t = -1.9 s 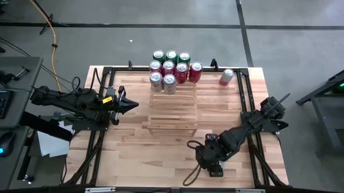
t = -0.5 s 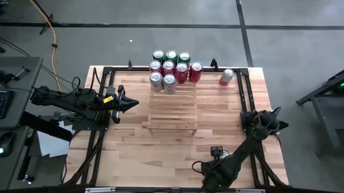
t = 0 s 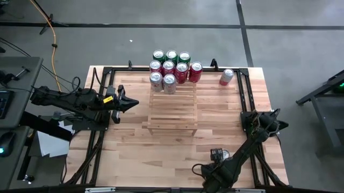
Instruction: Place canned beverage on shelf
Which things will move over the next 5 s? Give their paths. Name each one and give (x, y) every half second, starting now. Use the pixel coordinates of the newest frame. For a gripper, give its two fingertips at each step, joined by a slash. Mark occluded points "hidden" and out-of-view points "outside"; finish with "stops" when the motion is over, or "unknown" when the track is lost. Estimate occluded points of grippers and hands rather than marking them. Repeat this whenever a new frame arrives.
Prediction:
silver soda can: hidden hidden (184, 157) (177, 151) (167, 143) (163, 138) (164, 132) (158, 119) (152, 114) (154, 122) (156, 126)
robot's left gripper: (139, 102)/(139, 102) (138, 100)/(138, 101) (141, 113)/(135, 126) (159, 126)/(155, 142) (166, 136)/(164, 151) (167, 139)/(164, 152) (166, 135)/(163, 147) (155, 114)/(156, 127) (157, 117)/(156, 128) (167, 124)/(166, 135) (165, 138)/(157, 147)
robot's right gripper: (217, 174)/(216, 162) (213, 181)/(211, 168) (194, 167)/(194, 152) (179, 152)/(179, 137) (171, 145)/(170, 131) (168, 144)/(167, 130) (168, 143)/(167, 128) (184, 139)/(185, 120) (191, 146)/(198, 129) (164, 135)/(172, 121) (157, 139)/(157, 122)

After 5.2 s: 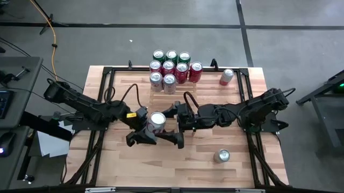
silver soda can: (156, 123) (157, 124) (174, 125) (189, 124) (185, 113) (175, 98) (174, 96) (173, 94) (177, 92) (182, 89) (185, 87)
robot's left gripper: (167, 133)/(158, 142) (168, 130)/(160, 139) (169, 119)/(163, 132) (147, 88)/(143, 102) (149, 82)/(150, 94) (150, 71)/(151, 83) (139, 63)/(142, 75) (136, 61)/(140, 73) (133, 63)/(134, 77) stops
robot's right gripper: (156, 135)/(156, 118) (155, 134)/(154, 120) (171, 131)/(170, 117) (190, 131)/(194, 120) (180, 103)/(183, 93) (170, 102)/(173, 92) (167, 98)/(172, 87) (168, 95)/(174, 86) (183, 97)/(188, 87) (180, 88)/(186, 80) (180, 89)/(186, 80)

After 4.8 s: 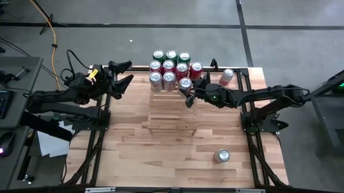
robot's right gripper: (180, 88)/(186, 80) (179, 89)/(186, 79) (179, 88)/(187, 76) (191, 89)/(198, 78) (188, 103)/(189, 102) (185, 96)/(185, 96) (184, 92)/(184, 92) (182, 94)/(182, 94) (186, 95)/(186, 95) (186, 93)/(186, 93) (185, 93)/(185, 93)

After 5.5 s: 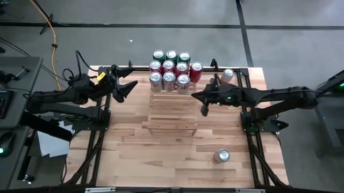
robot's left gripper: (135, 68)/(138, 80) (140, 83)/(142, 90) (141, 96)/(141, 96) (149, 96)/(149, 96) (134, 89)/(134, 89) (133, 89)/(133, 89) (134, 90)/(134, 90) (134, 90)/(134, 90) (134, 88)/(134, 88) stops
robot's right gripper: (191, 95)/(191, 95) (195, 95)/(195, 95) (195, 95)/(195, 95) (195, 95)/(195, 95) (195, 96)/(195, 96) (195, 96)/(195, 96) (195, 93)/(195, 92) (195, 110)/(195, 100) (210, 123)/(215, 114) (221, 107)/(233, 106) (224, 78)/(236, 82)

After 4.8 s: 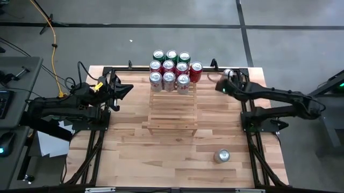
bottle of pink drink: (226, 77) (226, 77) (229, 78) (224, 84) (205, 96) (182, 104) (172, 107) (165, 108) (158, 105) (153, 108) (155, 126)
robot's left gripper: (133, 86)/(133, 86) (133, 83)/(133, 84) (132, 81)/(133, 83) (132, 80)/(133, 83) (132, 80)/(133, 82) (144, 89)/(143, 98) (161, 95)/(160, 109) (171, 106)/(168, 120) (170, 106)/(169, 117) (157, 106)/(153, 116) (159, 133)/(153, 135)
robot's right gripper: (220, 85)/(232, 89) (223, 74)/(234, 78) (222, 74)/(233, 77) (222, 78)/(231, 76) (205, 111)/(207, 102) (180, 112)/(180, 101) (172, 112)/(171, 100) (167, 113)/(166, 101) (168, 113)/(167, 101) (178, 111)/(177, 94) (177, 121)/(170, 103)

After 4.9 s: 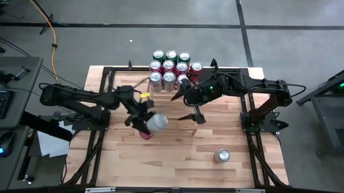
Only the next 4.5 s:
bottle of pink drink: (153, 126) (161, 128) (163, 124) (164, 123) (193, 128) (188, 105) (184, 106) (181, 107) (179, 107) (178, 107)
robot's left gripper: (157, 131)/(151, 134) (164, 135)/(158, 135) (165, 130)/(159, 131) (167, 127)/(161, 128) (164, 116)/(156, 115) (153, 80)/(153, 95) (155, 83)/(158, 97) (169, 101)/(171, 115) (178, 103)/(181, 117) (180, 105)/(183, 116)
robot's right gripper: (177, 118)/(171, 100) (174, 132)/(165, 116) (170, 132)/(161, 117) (172, 130)/(165, 119) (196, 129)/(190, 119) (189, 109)/(191, 98) (181, 108)/(185, 99) (181, 109)/(183, 100) stops

